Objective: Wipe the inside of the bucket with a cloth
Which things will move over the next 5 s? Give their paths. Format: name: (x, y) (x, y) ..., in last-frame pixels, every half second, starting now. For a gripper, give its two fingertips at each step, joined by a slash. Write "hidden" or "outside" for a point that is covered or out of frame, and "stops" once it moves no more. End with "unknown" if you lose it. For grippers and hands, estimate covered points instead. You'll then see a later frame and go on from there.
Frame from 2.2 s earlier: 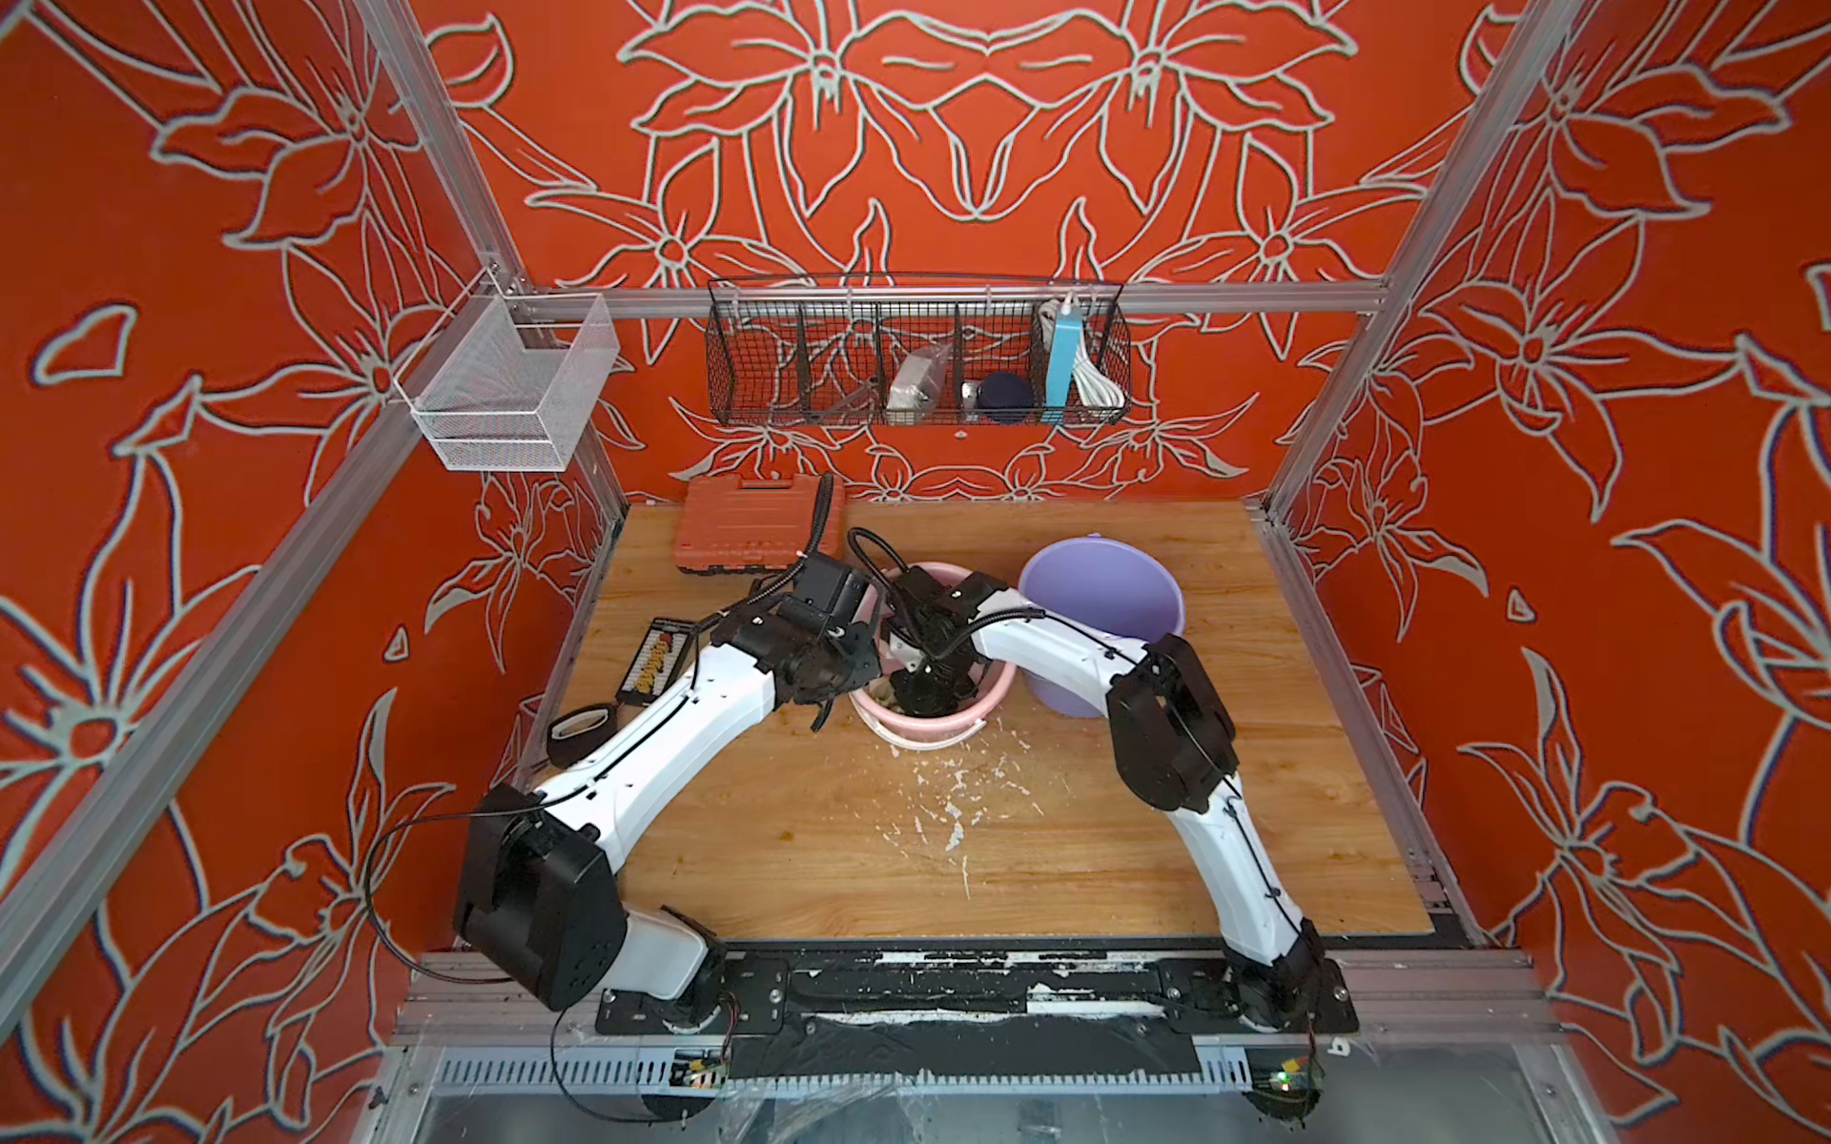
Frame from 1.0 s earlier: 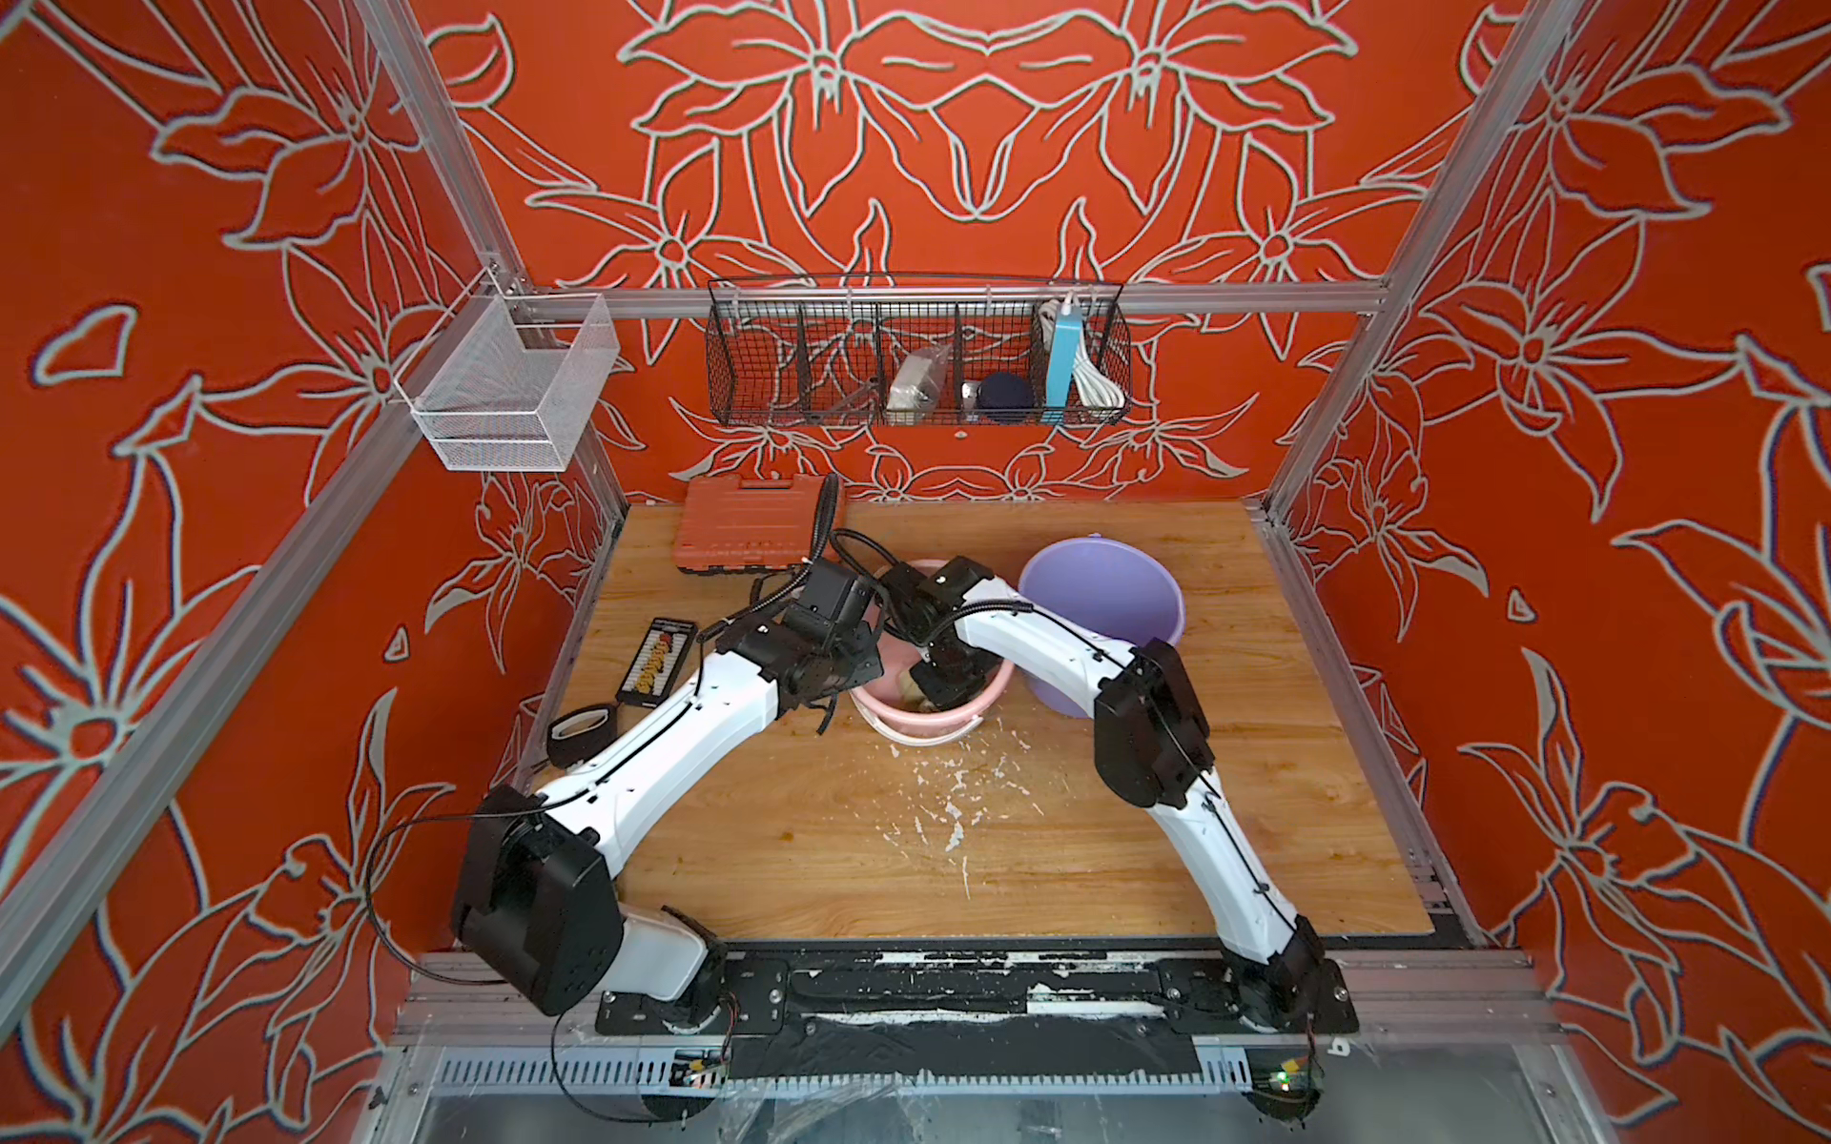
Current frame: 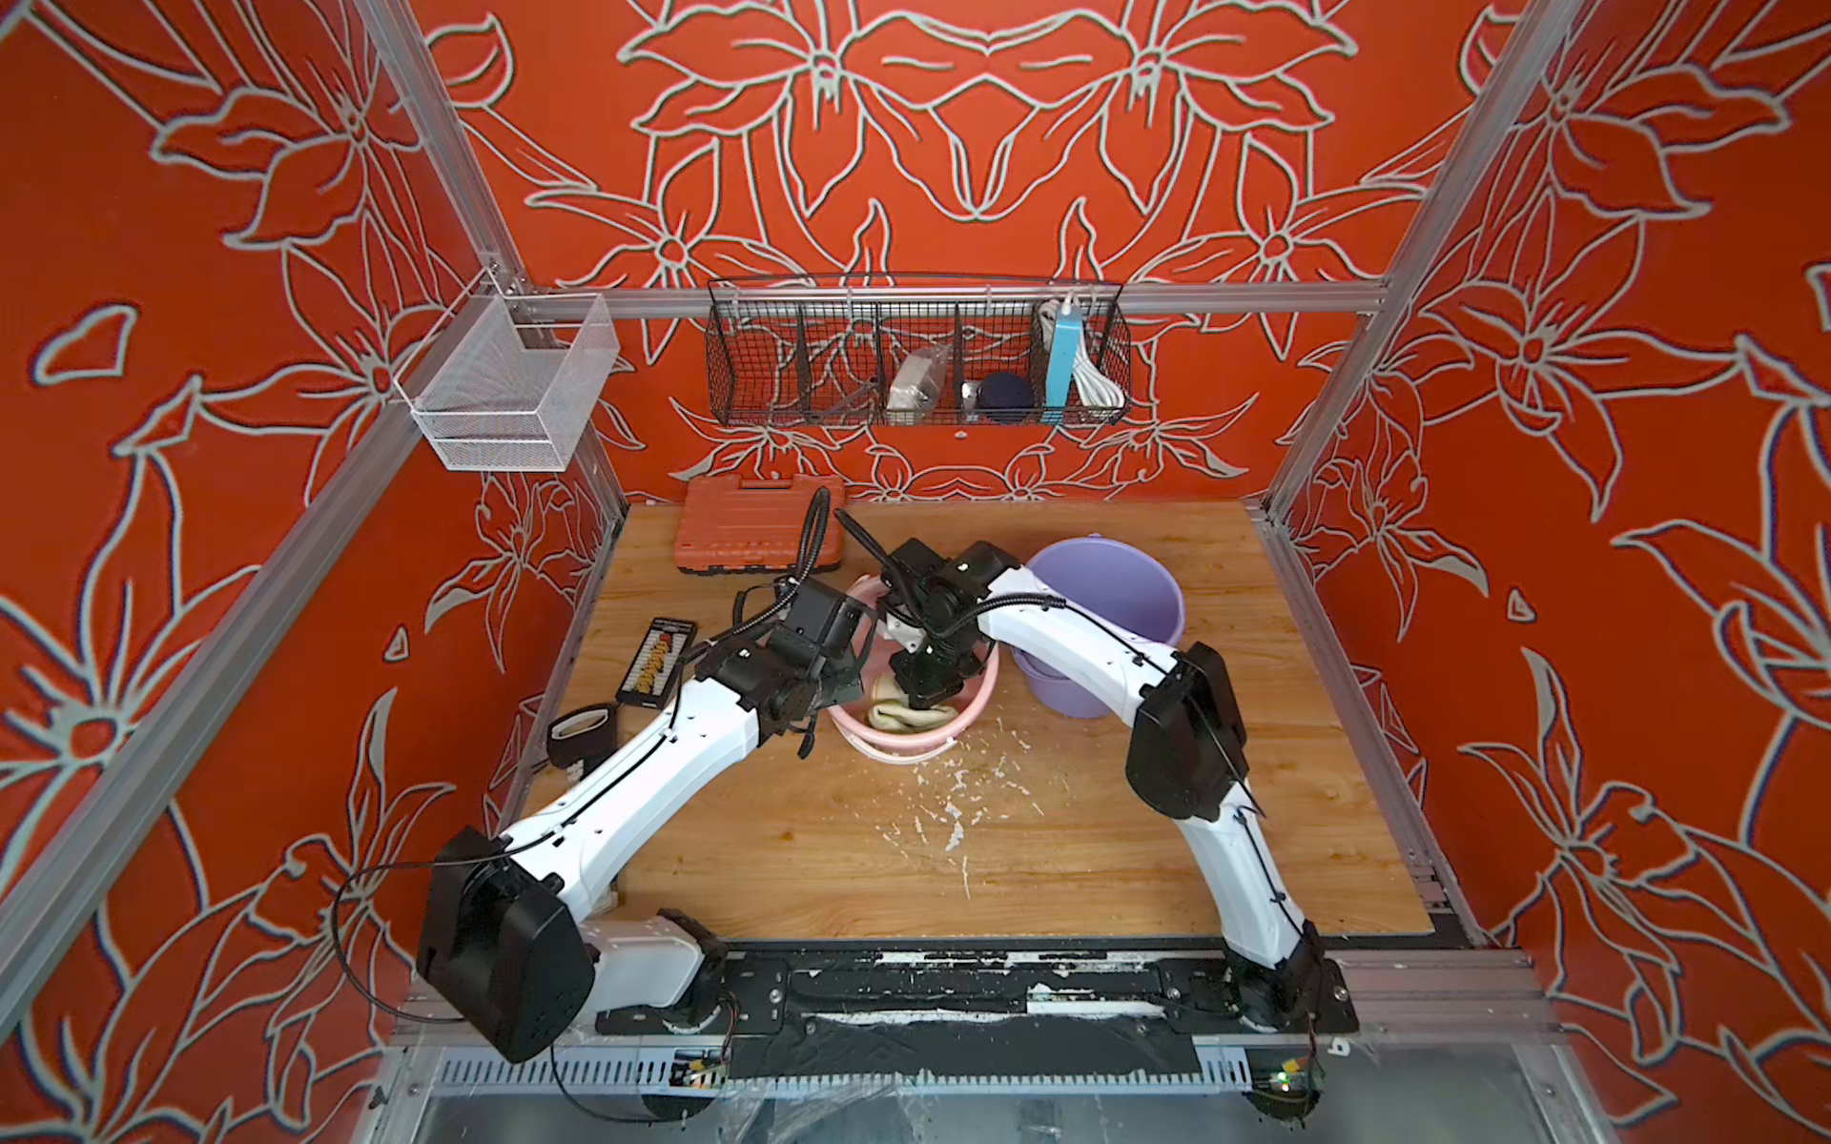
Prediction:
robot's left gripper: (821, 675)/(829, 673) (839, 660)/(847, 658) (842, 670)/(851, 667) (848, 685)/(867, 679) (851, 686)/(866, 681) (852, 675)/(863, 671) (843, 658)/(852, 655) (816, 661)/(826, 658) stops
robot's right gripper: (918, 709)/(921, 708) (956, 692)/(958, 690) (954, 709)/(957, 707) (950, 712)/(953, 711) (952, 714)/(954, 713) (962, 711)/(965, 710) (962, 694)/(964, 693) (866, 714)/(869, 713) (905, 687)/(907, 686) (956, 665)/(958, 663) (862, 719)/(865, 718)

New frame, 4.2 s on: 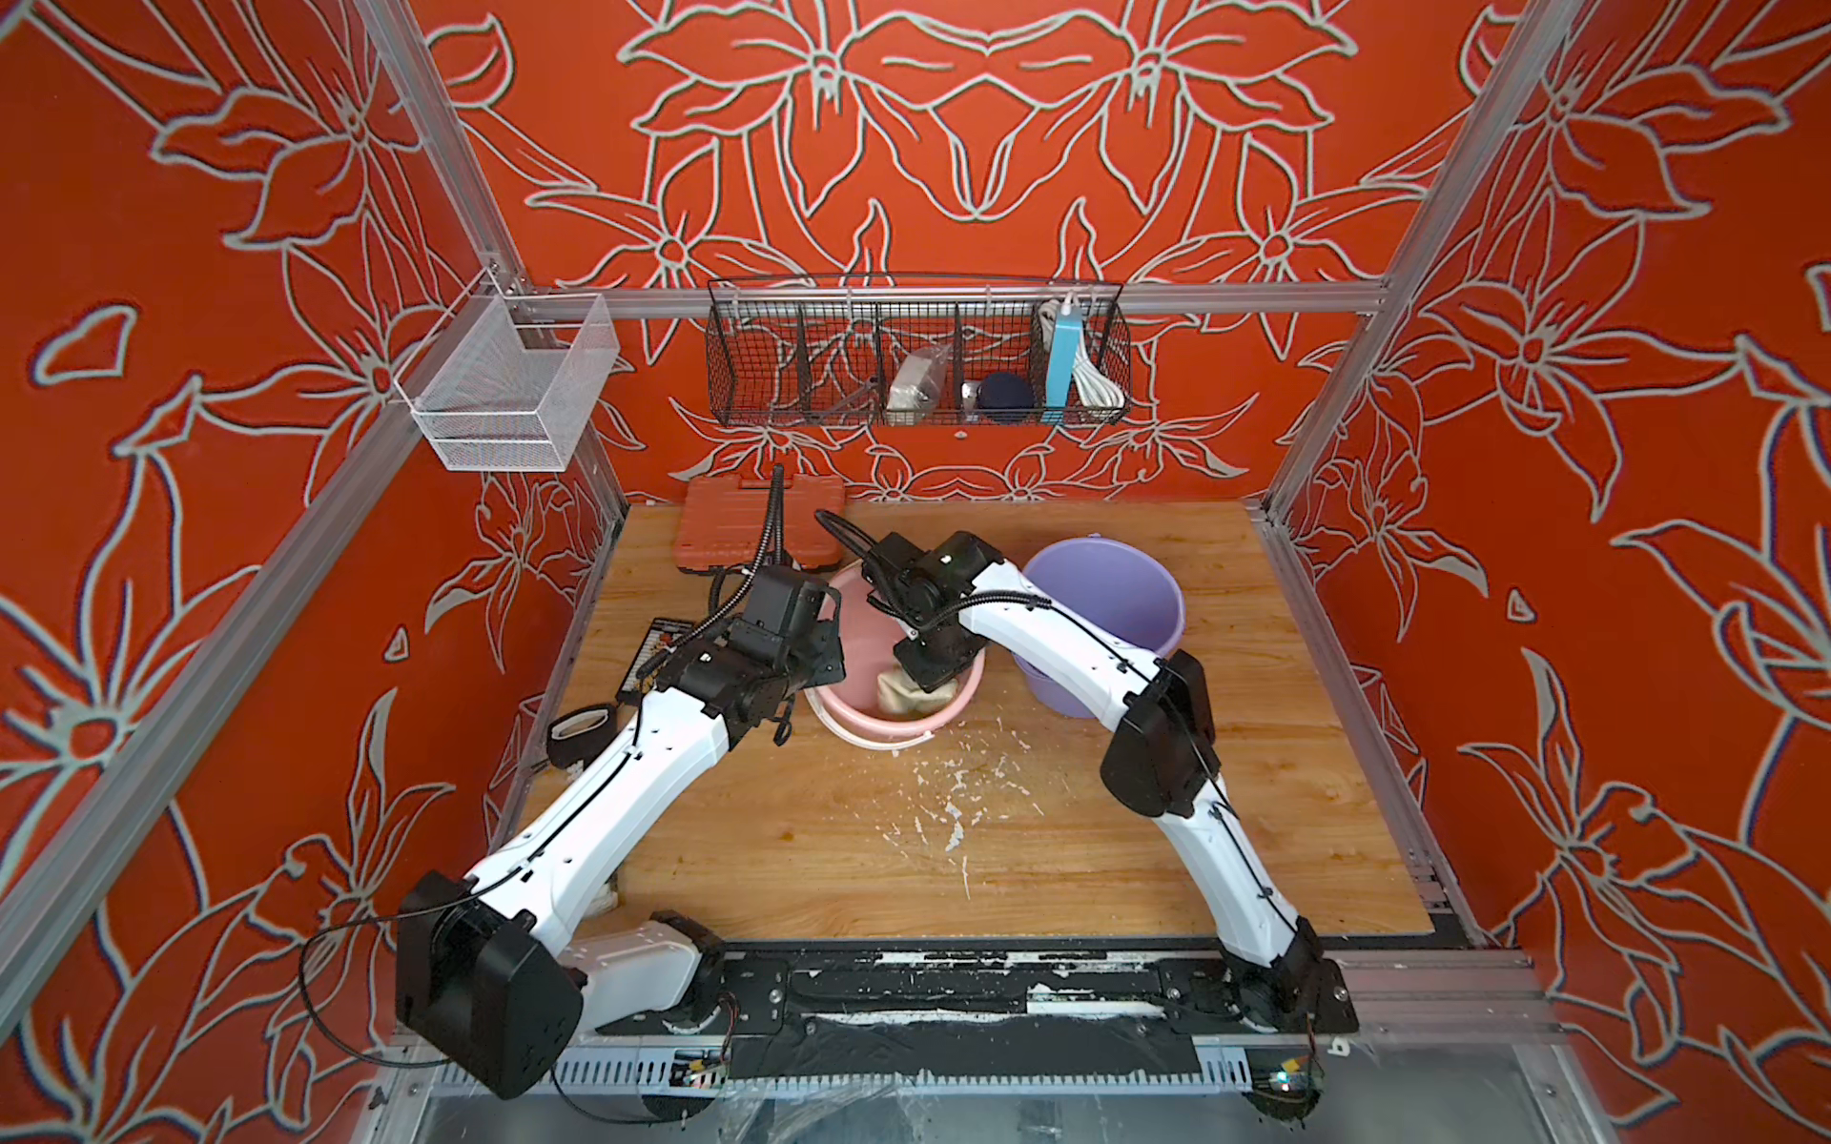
yellow cloth: (913, 689) (899, 693) (886, 696) (900, 686) (911, 681) (865, 705) (881, 702) (928, 701) (978, 701) (1011, 736) (1133, 741)
robot's right gripper: (942, 675)/(945, 673) (934, 695)/(936, 693) (839, 703)/(842, 702) (936, 699)/(939, 698) (956, 692)/(959, 690) (861, 726)/(864, 724) (885, 738)/(888, 737) (943, 723)/(946, 721) (1019, 702)/(1023, 701) (1042, 729)/(1045, 727) (1150, 727)/(1154, 726)

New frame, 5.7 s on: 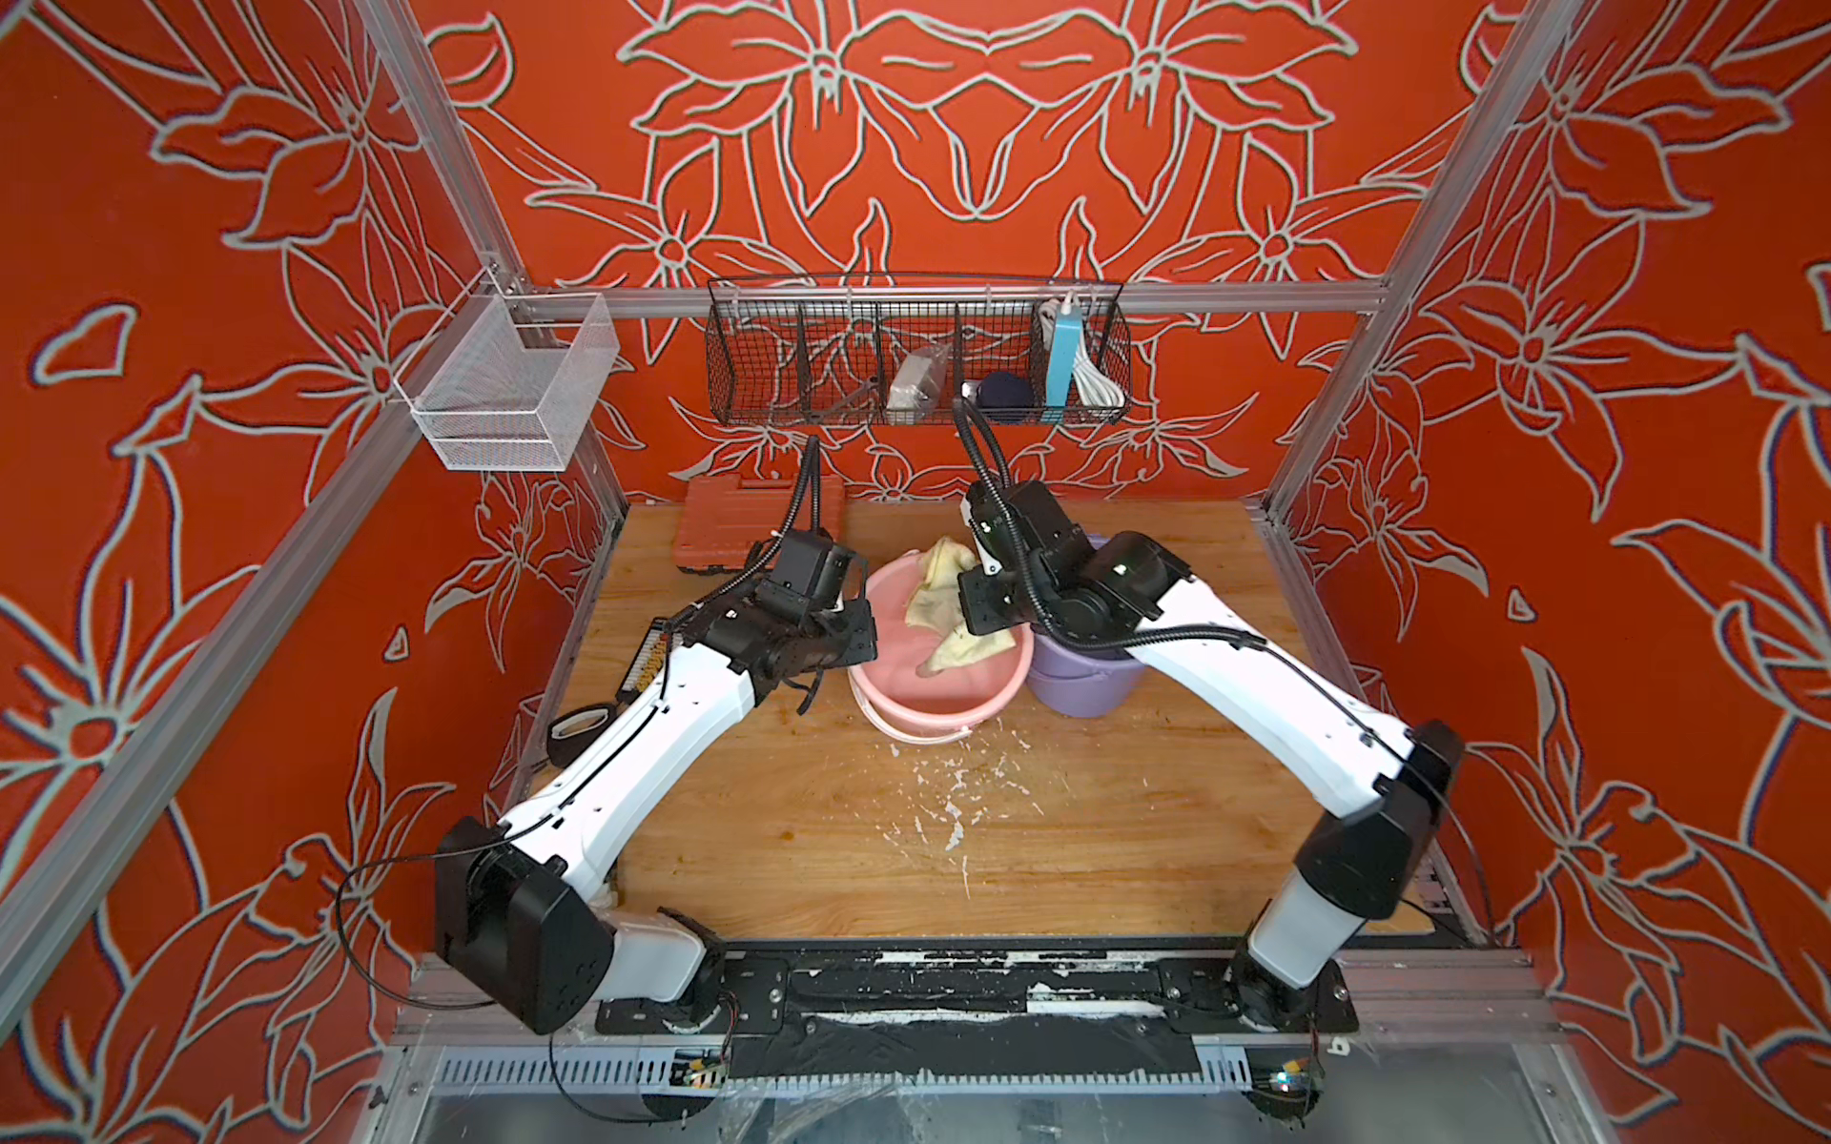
yellow cloth: (956, 606) (922, 602) (917, 620) (918, 643) (934, 626) (937, 644) (929, 651) (897, 658) (913, 631) (947, 652) (927, 672)
robot's right gripper: (973, 593)/(976, 592) (941, 572)/(944, 572) (866, 613)/(869, 613) (925, 621)/(928, 620) (972, 615)/(975, 614) (965, 667)/(968, 666) (931, 626)/(935, 625) (870, 631)/(872, 630) (909, 596)/(913, 595) (981, 633)/(984, 631) (937, 671)/(940, 670)

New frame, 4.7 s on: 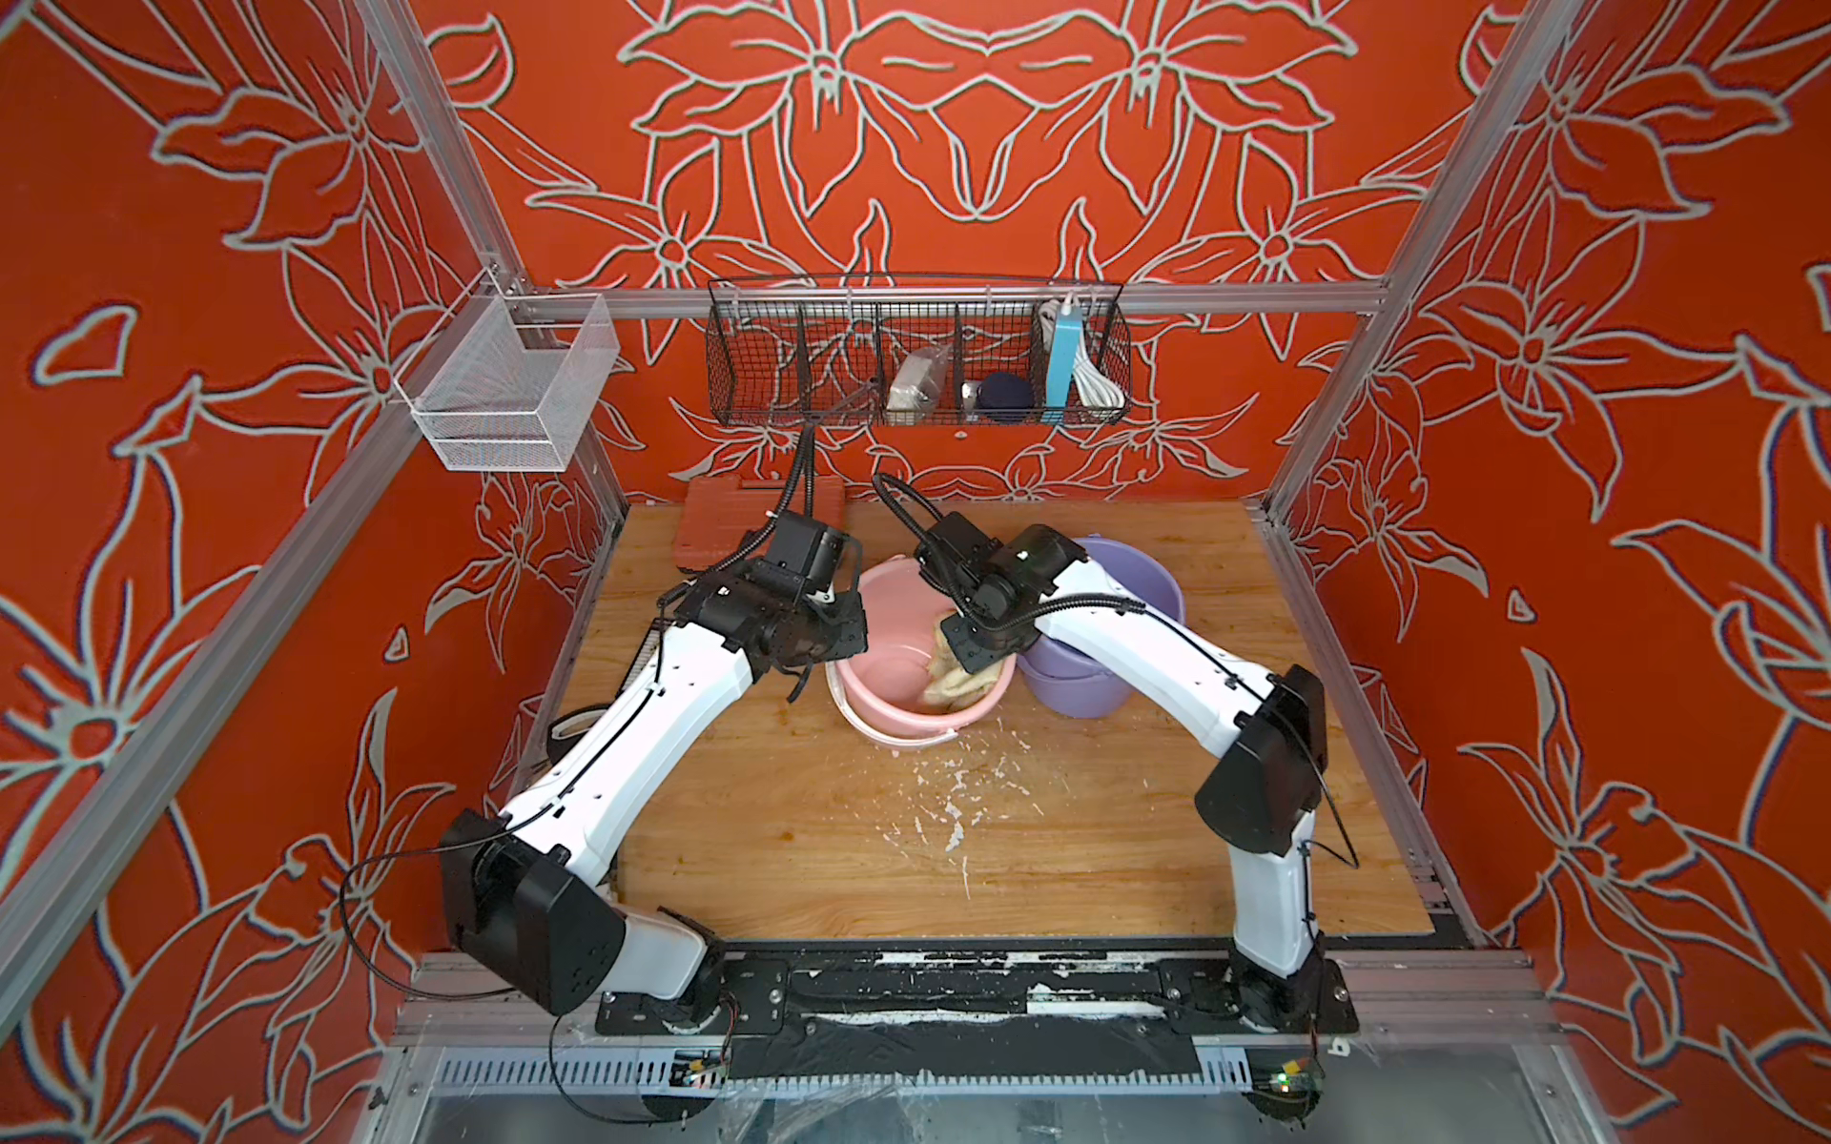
yellow cloth: (961, 666) (904, 675) (901, 670) (898, 670) (901, 677) (915, 648) (910, 653) (904, 668) (904, 679) (916, 672) (921, 662)
robot's right gripper: (984, 646)/(987, 644) (911, 675)/(914, 673) (931, 623)/(934, 622) (874, 650)/(877, 650) (876, 692)/(878, 690) (928, 611)/(931, 610) (916, 628)/(919, 628) (866, 644)/(869, 643) (887, 703)/(889, 701) (939, 640)/(941, 638) (929, 664)/(931, 662)

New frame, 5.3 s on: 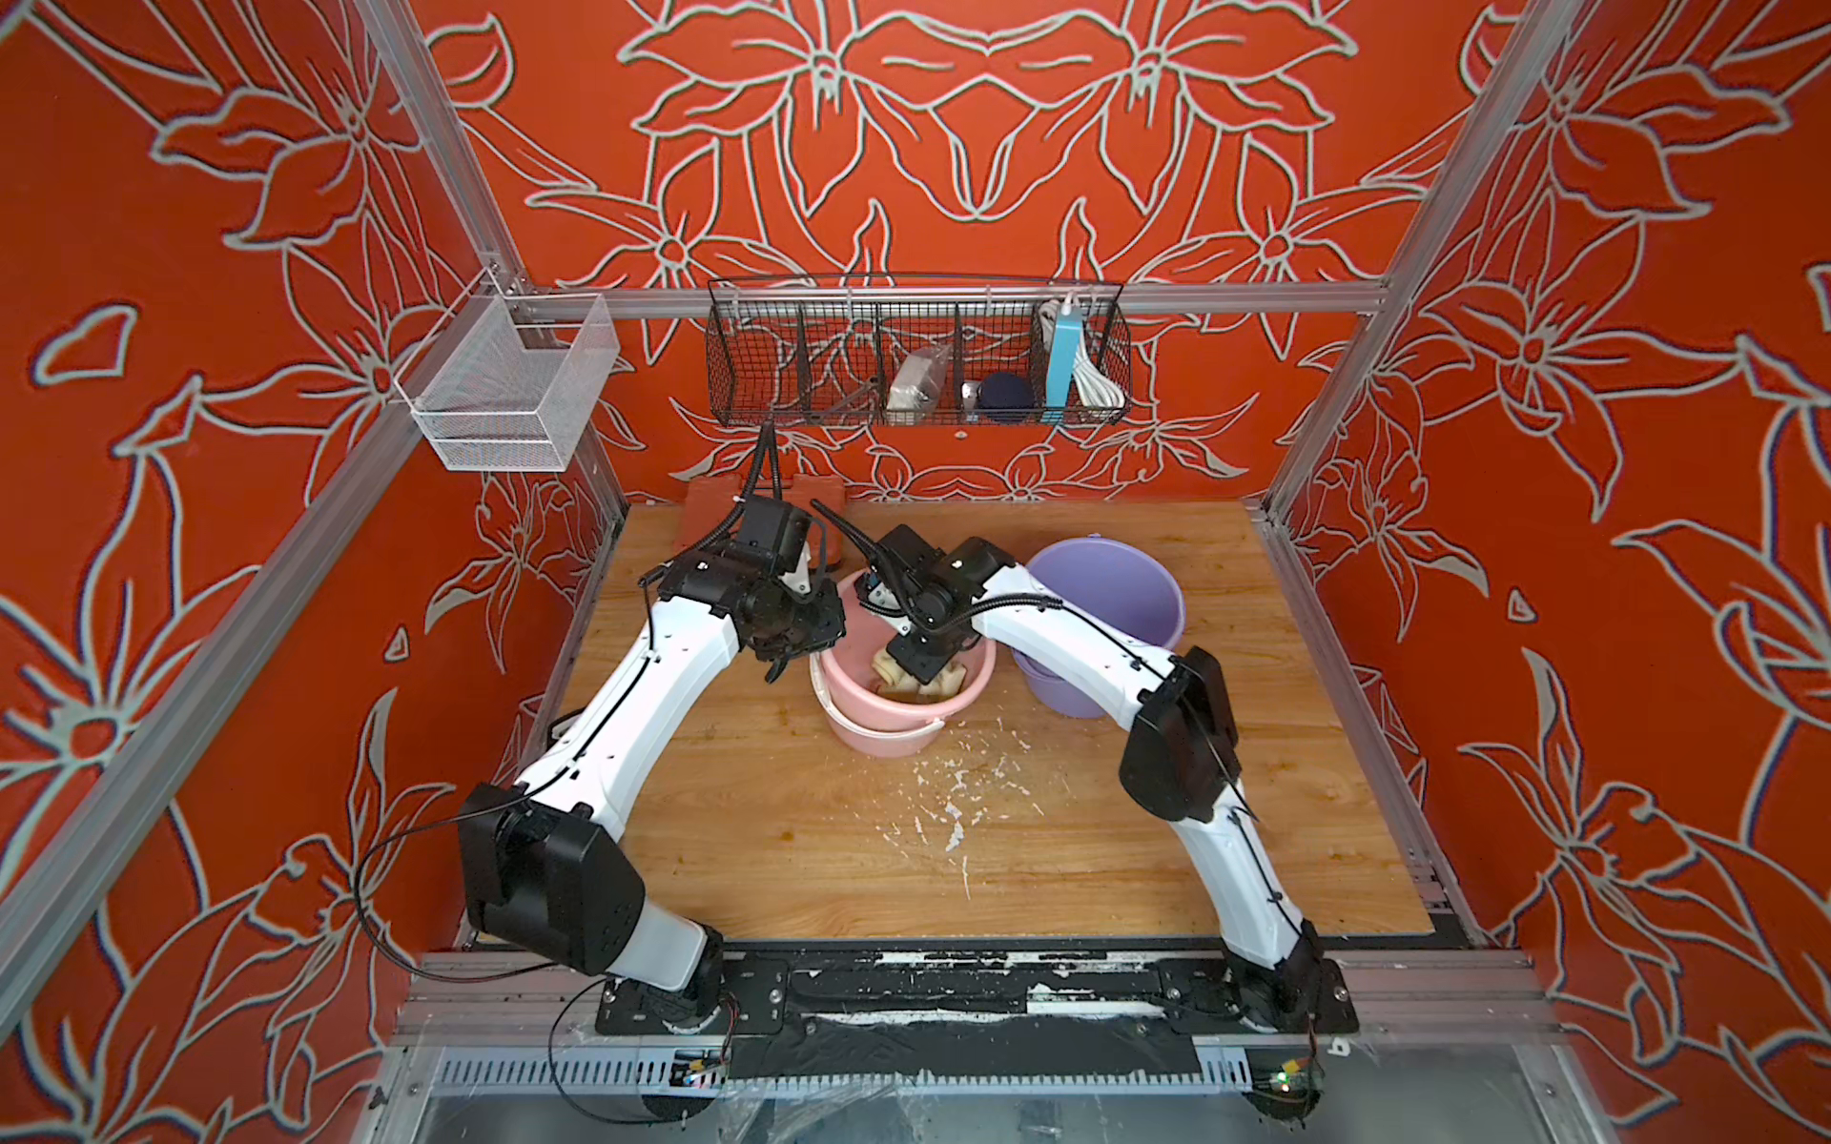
yellow cloth: (915, 669) (918, 672) (930, 692) hidden hidden (881, 680) (883, 669) (879, 688) (889, 649) (896, 641) (876, 674)
robot's left gripper: (830, 635)/(838, 633) (829, 651)/(837, 648) (850, 668)/(857, 664) (832, 664)/(840, 660) (830, 671)/(837, 667) (828, 668)/(835, 664) (834, 665)/(841, 662) (839, 678)/(847, 674) (829, 672)/(837, 668) (800, 644)/(808, 642) (793, 644)/(801, 641)
robot's right gripper: (918, 663)/(920, 660) (917, 666)/(919, 664) (920, 683)/(921, 680) (939, 660)/(941, 658) (885, 726)/(887, 724) (868, 700)/(870, 698) (886, 651)/(888, 650) (846, 674)/(848, 672) (879, 627)/(881, 625) (921, 604)/(924, 602) (906, 682)/(909, 680)

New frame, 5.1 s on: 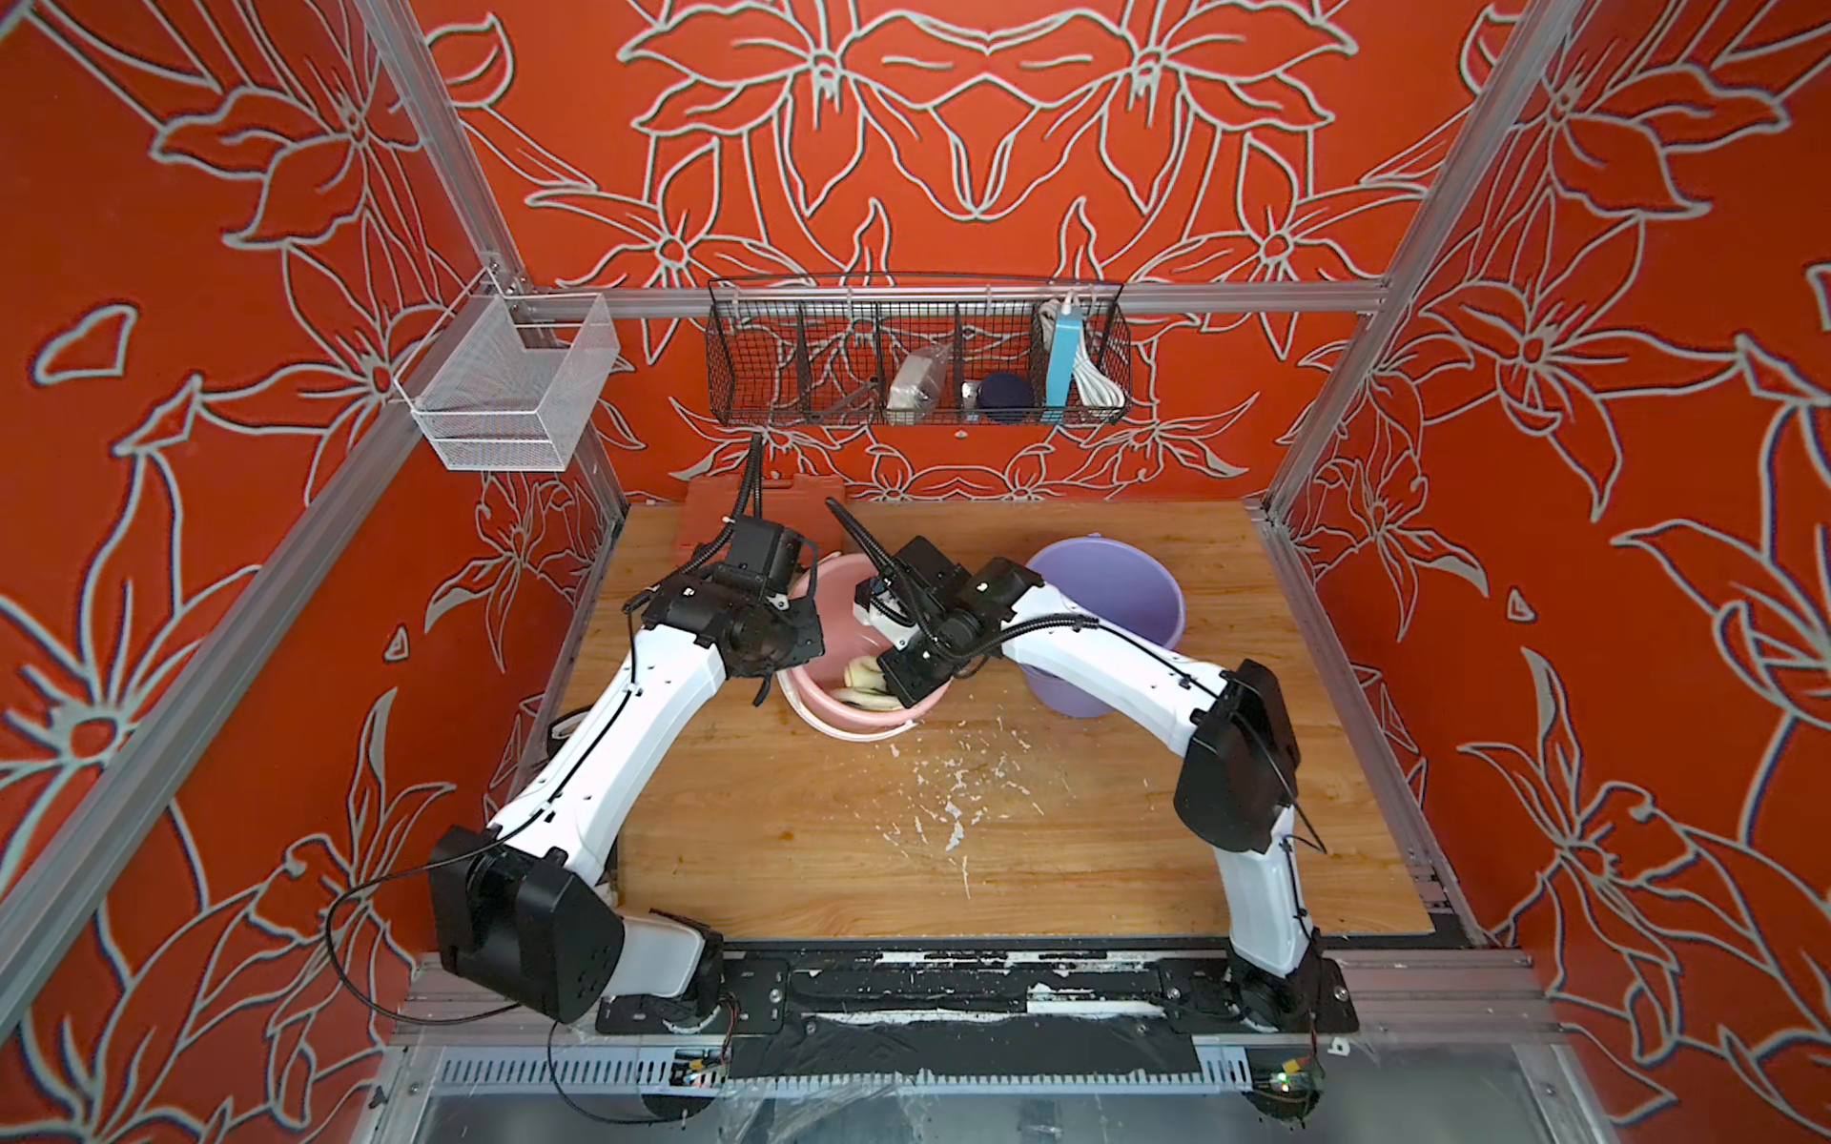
yellow cloth: (873, 681) (890, 672) (901, 635) (884, 641) (901, 619) (881, 689) (898, 615) (884, 618) (908, 657) (866, 671) (913, 666)
robot's right gripper: (889, 694)/(892, 692) (901, 667)/(904, 666) (915, 602)/(917, 600) (886, 601)/(888, 599) (931, 586)/(934, 584) (906, 687)/(909, 685) (912, 591)/(915, 590) (893, 584)/(896, 582) (940, 637)/(943, 635) (875, 692)/(878, 690) (952, 647)/(956, 646)

